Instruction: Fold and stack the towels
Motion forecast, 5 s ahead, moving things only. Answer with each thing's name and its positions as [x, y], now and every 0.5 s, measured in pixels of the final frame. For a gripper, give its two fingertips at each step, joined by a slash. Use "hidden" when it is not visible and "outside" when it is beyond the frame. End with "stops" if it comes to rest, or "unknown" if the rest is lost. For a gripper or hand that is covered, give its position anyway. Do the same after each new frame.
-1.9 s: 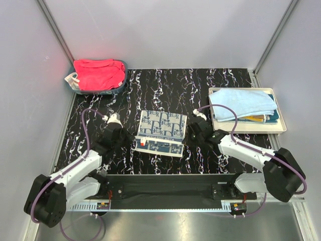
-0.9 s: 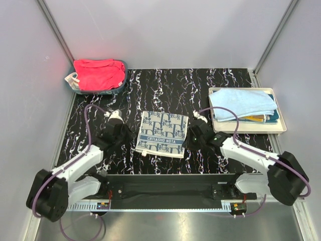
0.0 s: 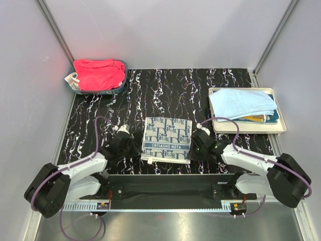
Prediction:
blue and cream patterned towel: [167, 140] [167, 140] [167, 138] [168, 136] [168, 135] [167, 134] stops
robot's left gripper: [141, 151]/[142, 151] [144, 125]/[145, 125] [149, 120]/[149, 120] [147, 117]/[147, 117] [141, 114]/[143, 114] [144, 107]/[146, 107] [146, 115]/[147, 114] [145, 114]/[146, 114] [142, 106]/[146, 105] [136, 114]/[143, 111] [137, 117]/[144, 115]
robot's right gripper: [188, 157]/[190, 158] [182, 131]/[184, 131] [179, 124]/[179, 124] [182, 120]/[183, 121] [174, 117]/[175, 117] [174, 116]/[174, 116] [175, 116]/[175, 116] [189, 114]/[189, 114] [189, 112]/[191, 113] [187, 107]/[191, 108] [185, 111]/[190, 111]

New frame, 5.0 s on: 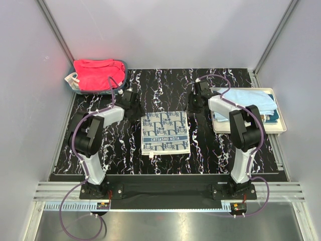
blue and cream patterned towel: [165, 133] [165, 133] [165, 133] [165, 133] [163, 123] [162, 123] [162, 124] [161, 126] stops
robot's left gripper: [137, 117]/[144, 115] [138, 116]/[144, 114] [140, 115]/[145, 113] [142, 114]/[144, 113] [144, 101]/[144, 101] [142, 102]/[142, 102] [140, 106]/[140, 106] [138, 114]/[138, 114] [138, 118]/[138, 118] [139, 122]/[139, 122] [138, 122]/[138, 122]
robot's right gripper: [185, 111]/[190, 111] [184, 114]/[188, 115] [184, 113]/[187, 113] [186, 113]/[186, 113] [186, 106]/[186, 106] [187, 104]/[187, 104] [186, 113]/[186, 113] [184, 120]/[184, 120] [184, 125]/[184, 125] [184, 128]/[184, 128] [184, 128]/[184, 128]

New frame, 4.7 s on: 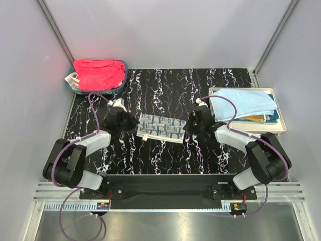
blue and cream patterned towel: [161, 128] [161, 129] [161, 129] [160, 129] [161, 129] [161, 130] [162, 130] [162, 131] [162, 131] [163, 131] [176, 125]
robot's left gripper: [138, 121]/[138, 121] [138, 122]/[138, 122] [136, 127]/[138, 126] [137, 121]/[140, 120] [142, 131]/[145, 130] [142, 133]/[145, 132] [148, 124]/[151, 123] [166, 133]/[169, 133] [169, 138]/[173, 138] [170, 140]/[174, 140] [169, 118]/[173, 118]
robot's right gripper: [184, 128]/[184, 128] [183, 130]/[183, 130] [182, 132]/[184, 133] [182, 126]/[185, 126] [177, 138]/[179, 138] [178, 140]/[180, 140] [182, 129]/[187, 130] [181, 133]/[188, 134] [179, 129]/[185, 131] [182, 130]/[182, 130] [193, 129]/[193, 129]

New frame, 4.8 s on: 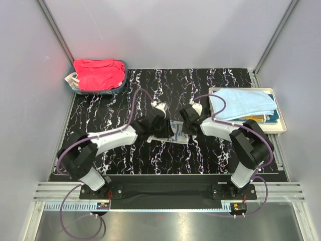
blue and cream patterned towel: [168, 131] [185, 119] [202, 107] [217, 95] [220, 90] [225, 88] [235, 96] [239, 100] stops
robot's left gripper: [170, 134]/[173, 134] [161, 119]/[165, 119] [150, 123]/[155, 124] [145, 130]/[150, 132] [146, 131]/[151, 133] [147, 132]/[152, 134] [147, 133]/[152, 135] [148, 135]/[153, 137] [147, 133]/[152, 135] [126, 79]/[133, 76] [103, 83]/[110, 79]
robot's right gripper: [186, 131]/[186, 131] [201, 116]/[201, 116] [221, 96]/[221, 96] [229, 80]/[229, 80] [231, 73]/[231, 73] [241, 73]/[241, 73] [253, 87]/[253, 87] [257, 96]/[263, 97] [247, 91]/[260, 97] [184, 104]/[197, 105] [180, 115]/[193, 116]

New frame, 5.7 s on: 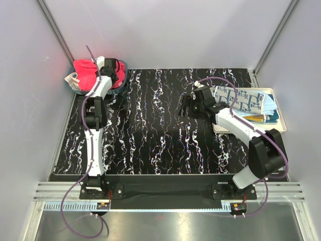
red towel: [99, 74] [99, 74] [99, 74] [100, 74] [101, 75] [110, 70] [141, 62] [178, 88] [168, 103] [162, 110] [163, 110]
robot's left gripper: [105, 84]/[111, 80] [106, 84]/[111, 81] [105, 87]/[109, 84] [109, 87]/[109, 87] [109, 65]/[109, 65] [115, 46]/[115, 46] [148, 15]/[148, 15] [154, 43]/[154, 43] [129, 97]/[135, 93] [147, 99]/[153, 96] [163, 127]/[170, 126]
robot's right gripper: [179, 114]/[192, 116] [179, 115]/[191, 116] [178, 115]/[190, 116] [178, 115]/[190, 116] [178, 117]/[190, 118] [177, 116]/[189, 117] [179, 111]/[191, 112] [185, 103]/[198, 105] [183, 123]/[195, 125] [191, 117]/[202, 120] [197, 120]/[198, 120]

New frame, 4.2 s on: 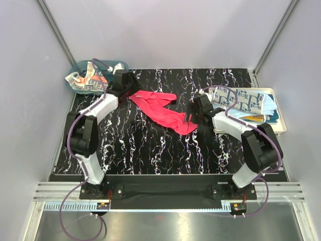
red towel: [162, 110] [162, 110] [163, 110] [168, 109] [173, 110] [171, 106] [167, 103] stops
robot's left gripper: [135, 89]/[142, 85] [156, 121]/[161, 119] [165, 131]/[172, 130] [169, 131]/[176, 131] [167, 126]/[175, 125] [152, 107]/[157, 105] [146, 110]/[154, 109] [161, 125]/[169, 123] [163, 126]/[170, 123] [167, 128]/[173, 125] [171, 127]/[171, 127]
robot's right gripper: [186, 119]/[198, 122] [193, 120]/[201, 122] [199, 120]/[199, 120] [203, 107]/[203, 107] [203, 103]/[203, 103] [200, 111]/[200, 111] [198, 115]/[198, 115] [202, 113]/[202, 113] [203, 113]/[203, 113] stops

